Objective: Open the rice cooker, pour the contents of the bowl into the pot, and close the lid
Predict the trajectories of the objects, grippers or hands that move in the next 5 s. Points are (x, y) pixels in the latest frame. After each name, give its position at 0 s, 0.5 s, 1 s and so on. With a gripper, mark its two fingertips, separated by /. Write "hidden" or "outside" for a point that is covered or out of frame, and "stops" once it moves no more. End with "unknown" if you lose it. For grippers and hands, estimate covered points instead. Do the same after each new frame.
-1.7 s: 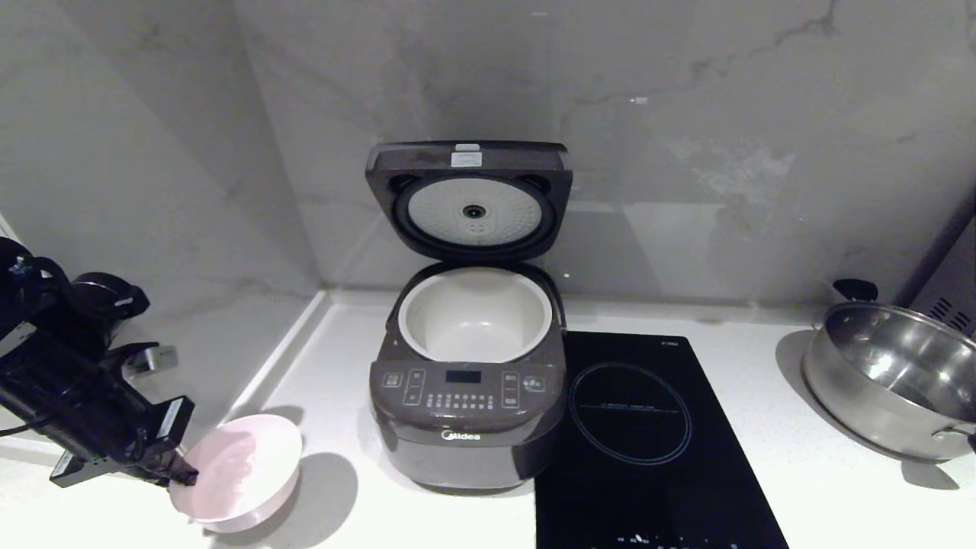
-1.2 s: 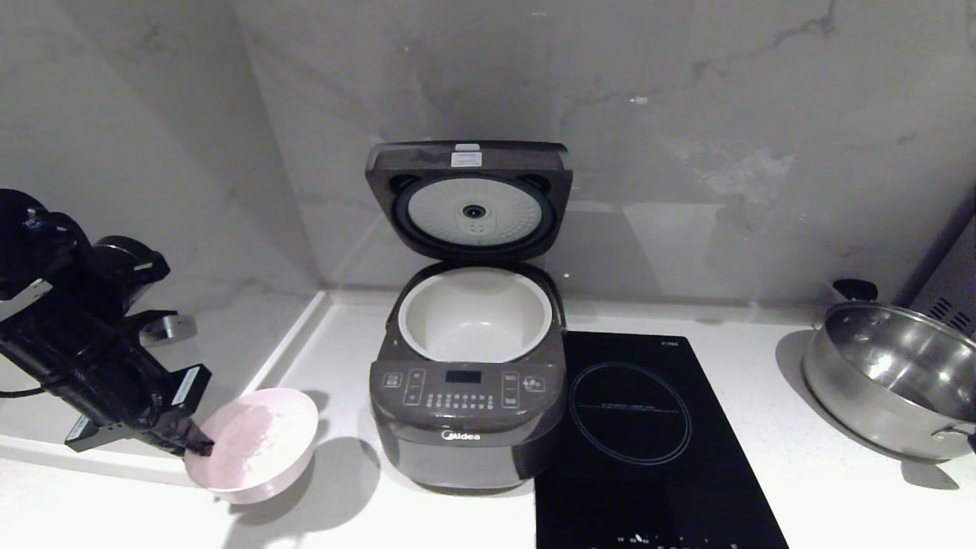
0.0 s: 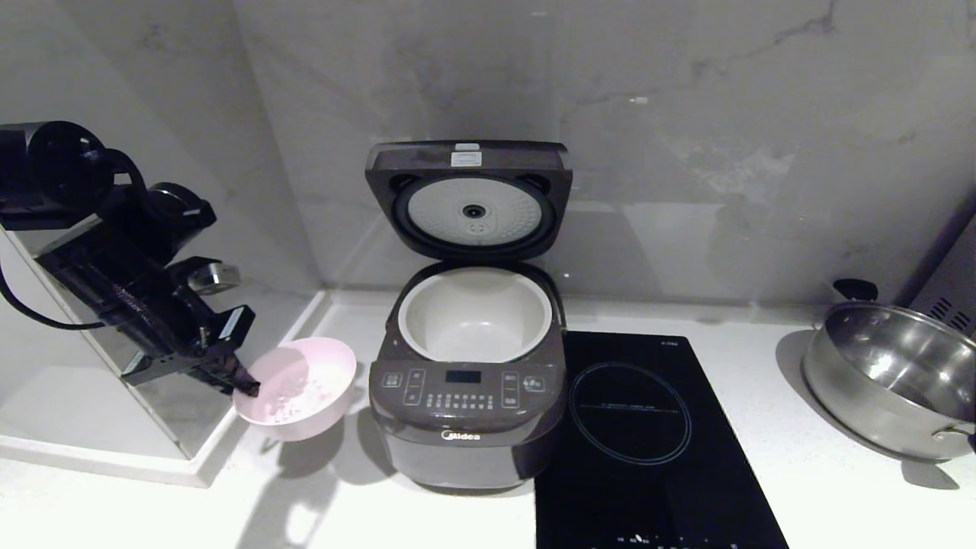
pink bowl: (296, 389) (317, 370) (339, 351) (345, 347) (352, 343) (360, 337) (375, 329) (390, 322) (407, 314) (422, 311) (446, 311)
black robot gripper: (259, 389)/(250, 400) (281, 370)/(272, 380) (303, 351)/(294, 361) (310, 346)/(301, 357) (317, 341)/(307, 352) (325, 334)/(316, 345) (341, 326)/(332, 337) (357, 320)/(348, 330) (375, 314)/(366, 323) (392, 311)/(382, 321) (416, 311)/(407, 322)

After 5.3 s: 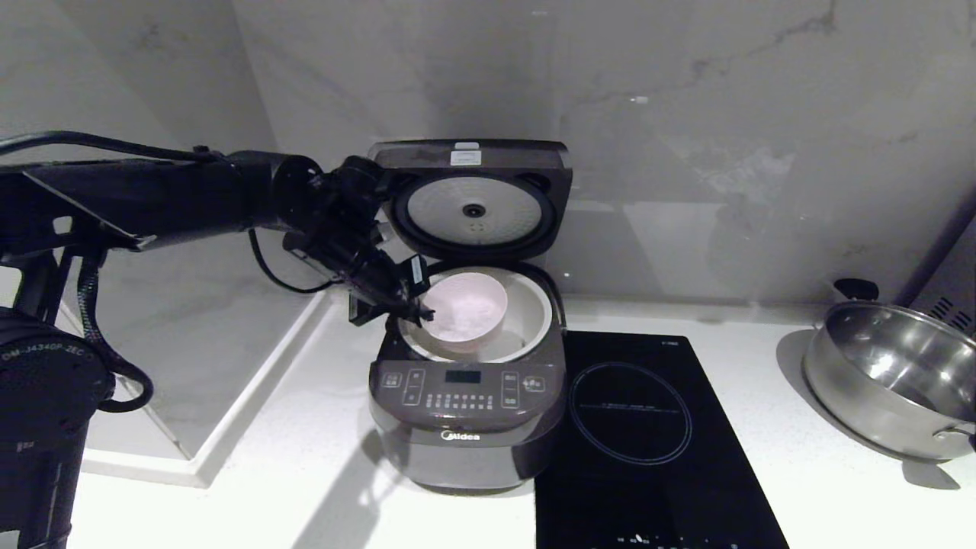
pink bowl: (462, 313) (469, 306) (473, 278) (468, 290) (459, 273) (453, 267) (454, 266) (455, 265) (451, 262) (448, 258) (448, 250)
black robot gripper: (433, 314)/(424, 325) (443, 311)/(434, 322) (448, 287)/(440, 297) (444, 297)/(437, 309) (436, 283)/(432, 295) (430, 281)/(428, 293) (431, 283)/(429, 296) (432, 283)/(429, 296) (427, 278)/(424, 290) (422, 262)/(417, 276) (419, 243)/(411, 255)

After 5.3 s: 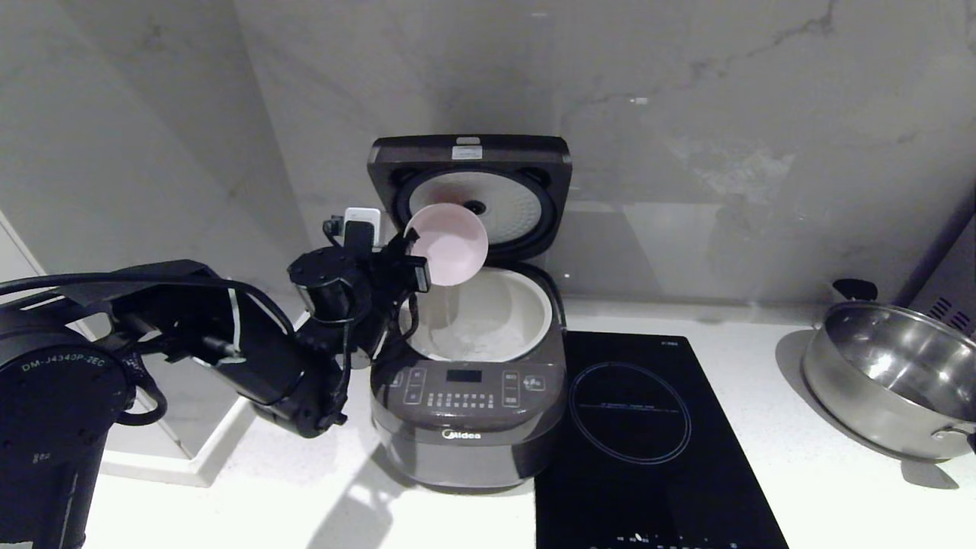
pink bowl: (447, 244) (454, 255) (447, 258) (424, 270) (392, 275) (347, 301) (312, 354) (270, 437) (201, 494) (138, 543) (125, 547)
black robot gripper: (418, 233)/(409, 244) (427, 241)/(418, 250) (418, 246)/(409, 255) (397, 263)/(388, 273) (368, 276)/(359, 285) (320, 295)/(310, 304) (283, 345)/(272, 354) (241, 425)/(230, 435) (165, 486)/(154, 496) (99, 544)/(88, 544) (83, 547)/(71, 547)

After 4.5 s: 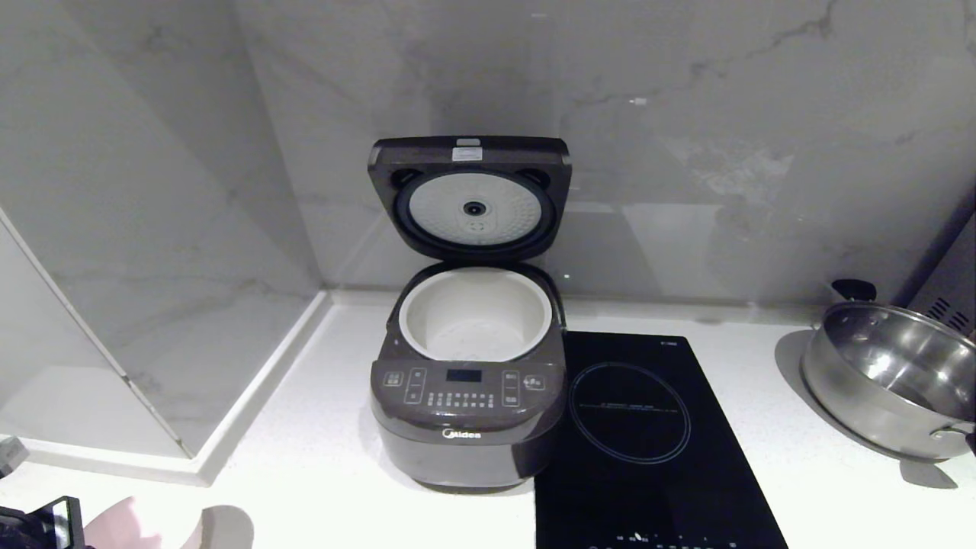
pink bowl: (134, 546) (124, 547) (114, 547) stops
black robot gripper: (95, 547)/(84, 547) (82, 547)/(70, 547) (69, 547)/(57, 547) (99, 517)/(64, 536) (136, 481)/(75, 523) (143, 454)/(81, 501) (115, 437)/(82, 470) (88, 420)/(82, 439) (86, 483)/(86, 499) (88, 528)/(88, 543) outside

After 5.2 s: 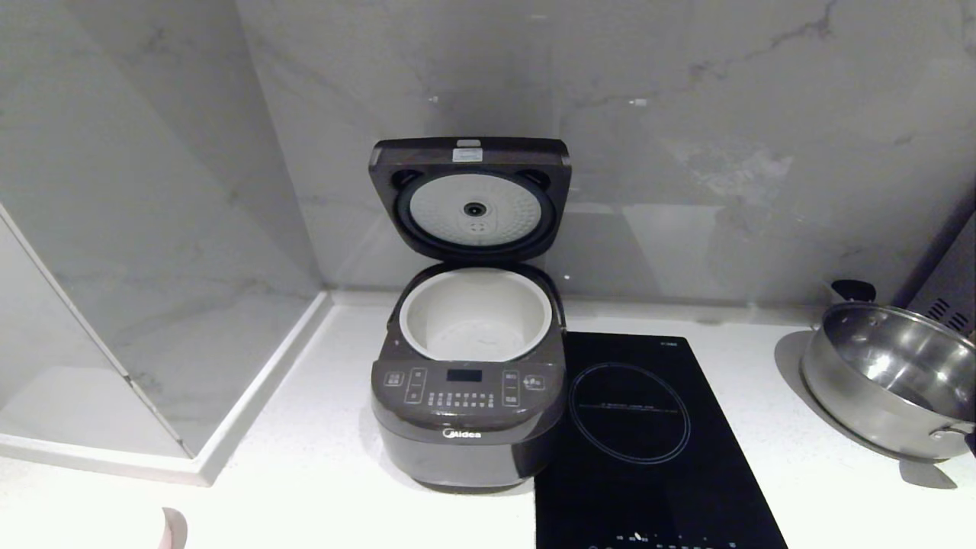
pink bowl: (113, 547) (194, 513) (281, 477) (332, 456) stops
black robot gripper: outside outside outside outside (46, 532)/(49, 541) (146, 487)/(145, 497) (247, 481)/(243, 491) (290, 465)/(284, 475) (219, 441)/(211, 450) (31, 478)/(25, 487) outside

